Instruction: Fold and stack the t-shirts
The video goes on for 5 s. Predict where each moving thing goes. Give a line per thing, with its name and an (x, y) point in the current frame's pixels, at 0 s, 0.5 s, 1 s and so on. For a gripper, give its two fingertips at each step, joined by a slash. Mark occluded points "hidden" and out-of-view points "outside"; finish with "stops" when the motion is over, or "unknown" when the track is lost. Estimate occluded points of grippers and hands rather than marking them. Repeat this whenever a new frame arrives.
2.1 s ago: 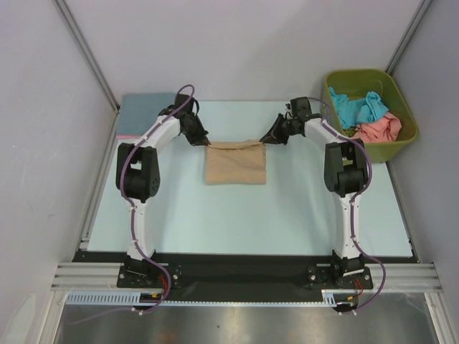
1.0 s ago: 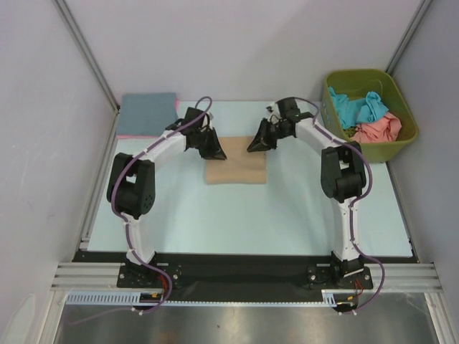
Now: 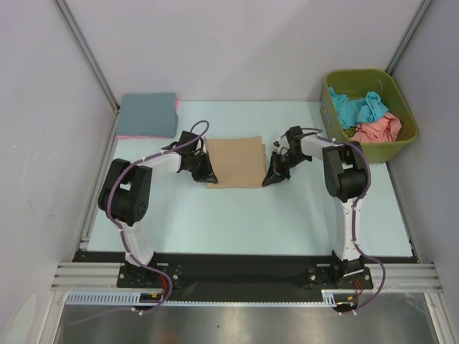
robot's left gripper: (217, 181)/(217, 181) (213, 179)/(214, 179) (207, 183)/(209, 182) (222, 150)/(223, 149) (218, 146)/(220, 145) (185, 133)/(195, 128) (157, 189)/(169, 181) (142, 199)/(154, 188) (150, 199)/(163, 185) (182, 184)/(191, 166) (212, 162)/(221, 145)
robot's right gripper: (263, 185)/(263, 185) (253, 176)/(253, 176) (276, 174)/(276, 174) (239, 145)/(240, 146) (256, 139)/(257, 141) (262, 133)/(277, 137) (220, 204)/(226, 181) (216, 198)/(216, 177) (214, 182)/(214, 178) (217, 174)/(217, 174) (221, 166)/(221, 166)

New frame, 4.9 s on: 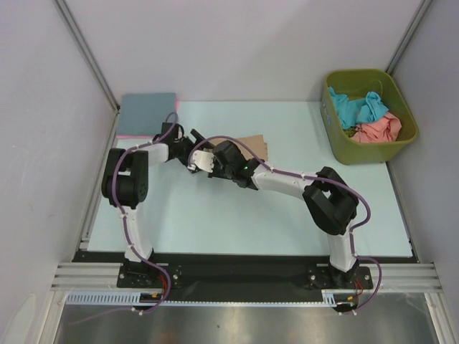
tan folded t-shirt: (237, 156) (237, 155) (233, 155) (215, 146) (186, 127) (173, 114) (164, 109) (162, 106) (165, 104) (164, 104) (160, 106)
robot's left gripper: (208, 167)/(217, 149) (214, 158)/(222, 141) (215, 144)/(215, 144) (199, 132)/(199, 132) (176, 96)/(176, 96) (166, 83)/(166, 83) (154, 79)/(154, 79) (157, 77)/(157, 77) (157, 75)/(157, 75) (157, 76)/(157, 76) (152, 79)/(152, 79)
robot's right gripper: (220, 166)/(220, 166) (222, 164)/(222, 164) (216, 174)/(222, 159) (253, 185)/(269, 169) (262, 199)/(278, 184) (260, 197)/(275, 182) (256, 194)/(271, 180) (254, 194)/(270, 180) (253, 194)/(269, 180) (252, 193)/(268, 180) (249, 193)/(265, 179)

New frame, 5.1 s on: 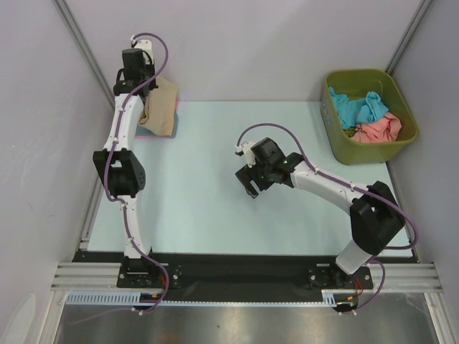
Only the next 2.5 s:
tan folded t-shirt: (158, 107) (154, 112) (147, 115) (142, 115) stops
robot's left gripper: (149, 80)/(149, 80) (144, 86)/(144, 86) (131, 90)/(136, 90) (119, 94)/(137, 92) (193, 107)/(213, 108) (216, 202)/(232, 200)
robot's right gripper: (248, 192)/(264, 179) (246, 192)/(261, 179) (244, 189)/(260, 178) (245, 190)/(263, 179) (265, 189)/(285, 186) (287, 205)/(301, 215)

